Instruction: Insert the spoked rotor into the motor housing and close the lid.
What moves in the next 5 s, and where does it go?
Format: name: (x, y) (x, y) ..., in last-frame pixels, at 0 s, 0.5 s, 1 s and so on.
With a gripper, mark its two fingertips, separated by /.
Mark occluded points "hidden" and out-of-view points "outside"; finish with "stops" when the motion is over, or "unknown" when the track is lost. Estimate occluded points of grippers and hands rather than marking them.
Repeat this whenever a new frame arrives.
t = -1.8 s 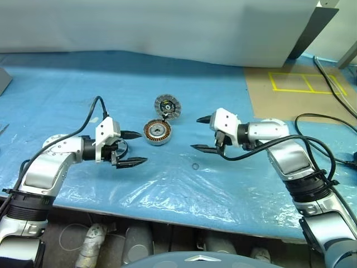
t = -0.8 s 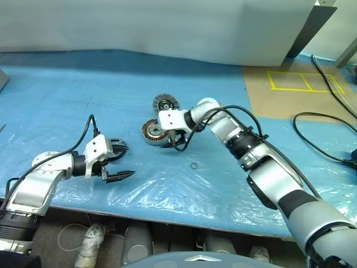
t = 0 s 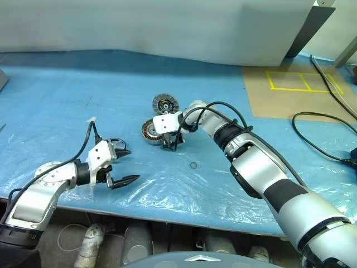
motor housing with copper coils: (156, 132) (156, 132) (156, 132) (160, 136) (165, 147) (166, 153) stops
round silver motor lid: (166, 106) (166, 106) (166, 106) (167, 109) (168, 117) (168, 123) stops
small dark ring washer: (194, 166) (194, 166) (194, 166) (194, 166) (194, 166) hidden (194, 166) (194, 166) (194, 166) (196, 166) (183, 151)
left gripper: (132, 152)/(140, 176) (133, 151)/(141, 174) (133, 152)/(141, 174) (134, 152)/(142, 175) (135, 152)/(143, 175) (137, 152)/(144, 176) (139, 154)/(146, 178) (144, 149)/(151, 173) stops
right gripper: (162, 126)/(161, 147) (161, 126)/(161, 148) (159, 130)/(160, 147) (162, 135)/(166, 146) (168, 144)/(177, 155) (175, 147)/(181, 161) (191, 140)/(190, 163) (195, 149)/(187, 168) (194, 156)/(188, 169) (194, 162)/(192, 169) (182, 147)/(180, 154)

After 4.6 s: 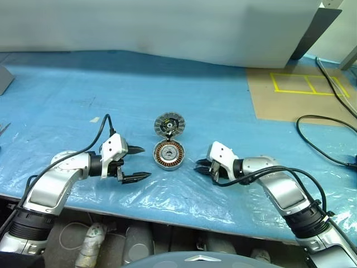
small dark ring washer: (197, 166) (180, 147) (174, 149) (168, 152) stops
left gripper: (145, 150)/(151, 174) (146, 151)/(152, 175) (146, 152)/(153, 176) (147, 154)/(153, 177) (147, 154)/(153, 178) (148, 154)/(155, 178) (149, 154)/(156, 178) (149, 154)/(155, 178) (148, 155)/(155, 179) (150, 156)/(156, 180) (150, 157)/(157, 181)
right gripper: (196, 162)/(194, 169) (179, 143)/(177, 150) (172, 145)/(171, 152) (166, 147)/(165, 155) (164, 148)/(164, 156) (165, 147)/(165, 155) (164, 143)/(163, 151) (163, 141)/(162, 145) (165, 143)/(165, 146) (167, 148)/(166, 150) (166, 149)/(165, 151)

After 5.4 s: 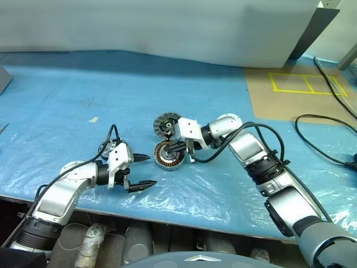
spoked rotor: (114, 149) (114, 149) (114, 149) (114, 149) (114, 149) (114, 149) (114, 149) (114, 149) (114, 149) (116, 152) (116, 157)
left gripper: (151, 157)/(157, 181) (152, 156)/(158, 180) (153, 153)/(159, 177) (151, 153)/(158, 177) (150, 154)/(156, 178) (140, 143)/(147, 166) (117, 114)/(124, 137) (102, 98)/(108, 120) (119, 131)/(114, 153) (121, 137)/(116, 158) (120, 143)/(115, 162)
right gripper: (165, 148)/(164, 150) (167, 150)/(167, 152) (164, 139)/(164, 141) (165, 142)/(164, 144) (166, 150)/(166, 152) (169, 151)/(168, 153) (173, 146)/(172, 148) (177, 143)/(176, 145) (179, 145)/(178, 146) stops

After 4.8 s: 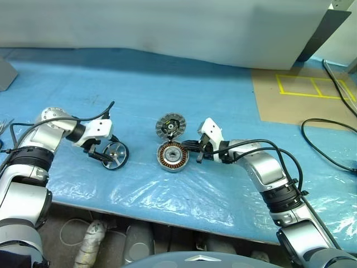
spoked rotor: (115, 155) (118, 159) (142, 146) (167, 147) (171, 152) stops
left gripper: (119, 142)/(114, 161) (122, 145)/(117, 164) (143, 130)/(141, 150) (167, 133)/(166, 152) (171, 138)/(169, 157) (169, 135)/(165, 158) (162, 120)/(161, 141) (148, 117)/(155, 134) (148, 109)/(156, 122) (156, 98)/(163, 102) (180, 110)/(182, 112)
right gripper: (181, 143)/(180, 145) (181, 143)/(181, 145) (191, 138)/(191, 139) (202, 135)/(202, 137) (206, 139)/(205, 140) (203, 138)/(202, 140) (185, 136)/(184, 138) (162, 143)/(161, 145) (170, 142)/(169, 144) (181, 137)/(180, 139) (192, 137)/(192, 139)

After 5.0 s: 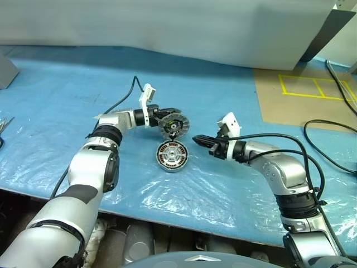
motor housing with copper coils: (172, 156) (172, 156) (172, 156) (172, 156) (172, 156) (171, 156) (167, 155) (165, 152) (165, 147) (165, 147) (163, 146)
round silver motor lid: (174, 126) (175, 138) (176, 152) (174, 152) (174, 152) (173, 152) (170, 152) (167, 149) (168, 144) (166, 145) (163, 143)
left gripper: (180, 110)/(182, 112) (181, 130)/(183, 132) (181, 159)/(182, 162) (164, 127)/(165, 129) (154, 122)/(155, 124) (151, 124)/(152, 125) (150, 125)/(151, 126) (150, 123)/(151, 125) (152, 122)/(153, 124) stops
right gripper: (192, 137)/(192, 139) (198, 138)/(197, 140) (202, 137)/(202, 138) (188, 134)/(184, 142) (178, 133)/(171, 150) (174, 139)/(168, 160) (170, 140)/(164, 158) (168, 137)/(162, 154) (170, 131)/(162, 147) (168, 133)/(161, 149) (165, 132)/(156, 147)

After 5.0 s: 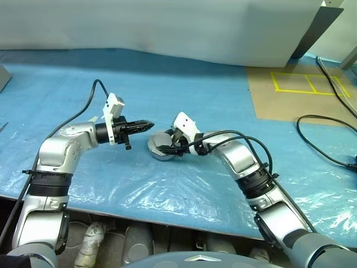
motor housing with copper coils: (163, 146) (163, 146) (164, 145) (165, 146) (166, 146) (167, 145) (166, 145) (165, 144) (168, 132) (170, 120) (168, 103)
round silver motor lid: (163, 143) (163, 143) (164, 143) (165, 143) (166, 143) (168, 142) (167, 142) (165, 142) (168, 130) (170, 118) (168, 100)
left gripper: (153, 123)/(155, 125) (155, 125)/(156, 127) (155, 131)/(156, 133) (155, 135)/(156, 137) (155, 138)/(156, 141) (156, 138)/(157, 140) (155, 138)/(156, 140) (154, 138)/(155, 140) (149, 130)/(150, 132) (143, 122)/(145, 123) (143, 110)/(145, 112)
right gripper: (165, 132)/(156, 147) (165, 132)/(156, 148) (167, 131)/(158, 146) (171, 130)/(161, 146) (180, 123)/(168, 137) (175, 153)/(173, 150) (174, 153)/(172, 148) (175, 152)/(172, 146) (178, 140)/(176, 134) (182, 127)/(179, 122) (181, 111)/(179, 105)

